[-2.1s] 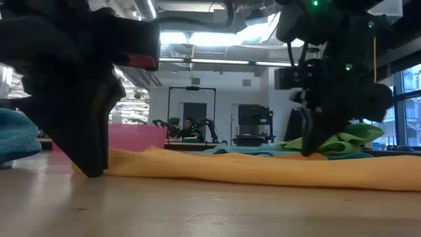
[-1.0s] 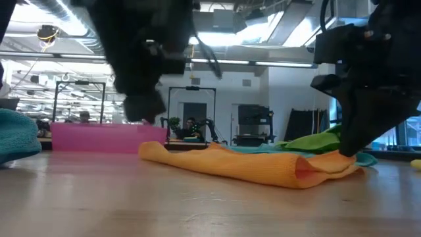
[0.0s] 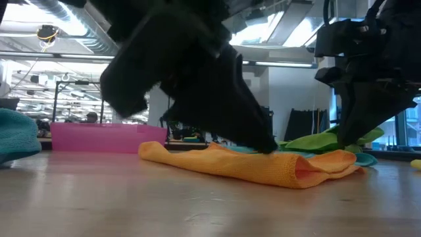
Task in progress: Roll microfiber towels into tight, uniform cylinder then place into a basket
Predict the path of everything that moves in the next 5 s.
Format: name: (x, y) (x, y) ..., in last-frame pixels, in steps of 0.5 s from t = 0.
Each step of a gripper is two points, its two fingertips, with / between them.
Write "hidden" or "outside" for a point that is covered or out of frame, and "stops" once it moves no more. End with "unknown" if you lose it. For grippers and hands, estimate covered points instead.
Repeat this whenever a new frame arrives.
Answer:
orange microfiber towel: (253, 166) (253, 166) (254, 166) (254, 167) (254, 162) (254, 152) (253, 142) (247, 131) (239, 121) (237, 120) (238, 103)
robot's left gripper: (269, 131)/(271, 151) (277, 147)/(276, 169) (287, 151)/(286, 169) (284, 159)/(280, 175) (287, 192)/(287, 192) (254, 147)/(254, 147) (254, 93)/(254, 93) (251, 73)/(251, 73) (237, 44)/(237, 44) (226, 55)/(226, 55) (218, 20)/(218, 20)
robot's right gripper: (345, 142)/(344, 142) (342, 141)/(341, 140) (341, 140)/(340, 140) (339, 139)/(338, 139) (337, 139)/(336, 138) (345, 124)/(342, 123) (360, 160)/(325, 143) (343, 173)/(318, 151) (335, 163)/(328, 155) (335, 138)/(334, 137) (325, 69)/(325, 68)

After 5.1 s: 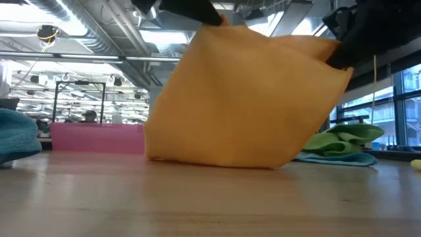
orange microfiber towel: (238, 99) (229, 111) (230, 111) (233, 108) (236, 106) (249, 90) (295, 67) (278, 73) (249, 109) (239, 121) (242, 103)
robot's left gripper: (219, 22)/(219, 22) (221, 24)/(221, 24) (222, 24)/(222, 24) (222, 24)/(222, 24) (221, 24)/(221, 24) (217, 6)/(217, 6) outside outside (198, 34)/(198, 34) (193, 63)/(193, 63) (195, 69)/(195, 69)
robot's right gripper: (328, 69)/(326, 69) (340, 69)/(322, 74) (287, 64)/(276, 73) (285, 96)/(268, 107) (308, 120)/(302, 122) (302, 41)/(302, 41) outside outside (290, 88)/(290, 89) (272, 91)/(272, 91) (282, 92)/(282, 92)

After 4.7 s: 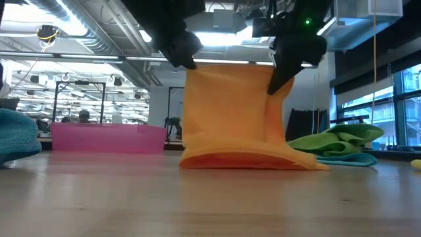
orange microfiber towel: (238, 120) (244, 91) (300, 65) (314, 112) (296, 150) (299, 146) (303, 150) (308, 155) stops
robot's left gripper: (192, 68)/(192, 68) (200, 26)/(200, 26) outside (184, 31)/(184, 31) (195, 87)/(195, 87) (232, 91)/(235, 90) (239, 104)/(242, 102) (242, 99)/(243, 96) (261, 108)/(265, 104) (301, 128)/(306, 122) (304, 133)/(307, 129)
robot's right gripper: (271, 92)/(271, 92) (306, 67)/(306, 67) outside (332, 54)/(332, 55) (301, 100)/(301, 100) (299, 82)/(298, 82) (327, 69)/(326, 69) (353, 164)/(352, 164) (357, 181)/(354, 180) stops

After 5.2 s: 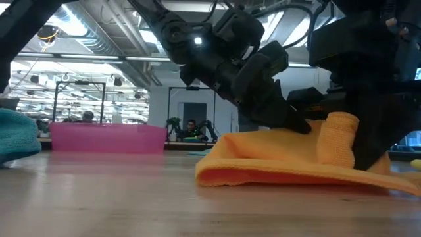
orange microfiber towel: (307, 158) (296, 138) (270, 126) (257, 126) (248, 124) (248, 128) (254, 134) (268, 146) (275, 159) stops
robot's left gripper: (308, 130)/(308, 130) (286, 88)/(286, 88) (258, 61)/(258, 61) (225, 72)/(225, 72) (201, 80)/(201, 80) (199, 81)/(199, 81) (189, 83)/(189, 83) (193, 86)/(188, 87) (187, 96)/(180, 95) (210, 135)/(205, 138) (212, 150)/(212, 155)
robot's right gripper: (359, 183)/(356, 182) (362, 135)/(360, 135) (319, 103)/(318, 102) (304, 103)/(303, 103) (278, 89)/(278, 88) (294, 112)/(294, 112) (301, 117)/(300, 116) (317, 121)/(306, 119) (368, 119)/(329, 122) (336, 112)/(309, 114) (309, 143)/(290, 142)

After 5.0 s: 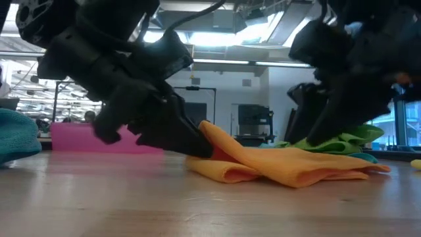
orange microfiber towel: (276, 162) (278, 161) (276, 162) (276, 164) (280, 165) (258, 167) (271, 170) stops
robot's left gripper: (212, 150)/(212, 155) (204, 136)/(208, 140) (192, 130)/(194, 134) (193, 106)/(196, 109) (198, 135)/(200, 135) (177, 172)/(171, 171) (235, 93)/(231, 91) (264, 132)/(263, 137) (268, 139)/(268, 145) (270, 135)/(269, 142) (304, 130)/(306, 140)
robot's right gripper: (309, 143)/(290, 142) (303, 176)/(293, 173) (300, 159)/(287, 158) (324, 137)/(310, 140) (360, 172)/(354, 171) (299, 156)/(295, 155) (305, 138)/(300, 138) (315, 111)/(308, 112) (321, 152)/(312, 152) (314, 164)/(307, 163) (327, 105)/(326, 105)

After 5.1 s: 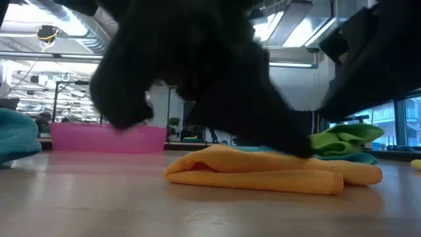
orange microfiber towel: (271, 170) (271, 170) (271, 170) (271, 170) (269, 171) (267, 171) (251, 160) (248, 158) (253, 167) (255, 164) (253, 163)
robot's left gripper: (303, 145)/(305, 157) (297, 139)/(301, 150) (298, 142)/(302, 153) (290, 150)/(294, 160) (277, 172)/(280, 185) (275, 174)/(276, 177) (262, 142)/(262, 142) (236, 137)/(236, 137) (234, 141)/(233, 142) (258, 126)/(258, 127) (258, 126)/(258, 129)
robot's right gripper: (333, 112)/(332, 112) (328, 129)/(327, 129) (308, 155)/(308, 155) (313, 175)/(313, 175) (308, 195)/(307, 195) (314, 201)/(314, 201) (317, 204)/(317, 204) (323, 209)/(322, 209) (367, 187)/(357, 183) (363, 131)/(333, 131) (332, 115)/(306, 108)

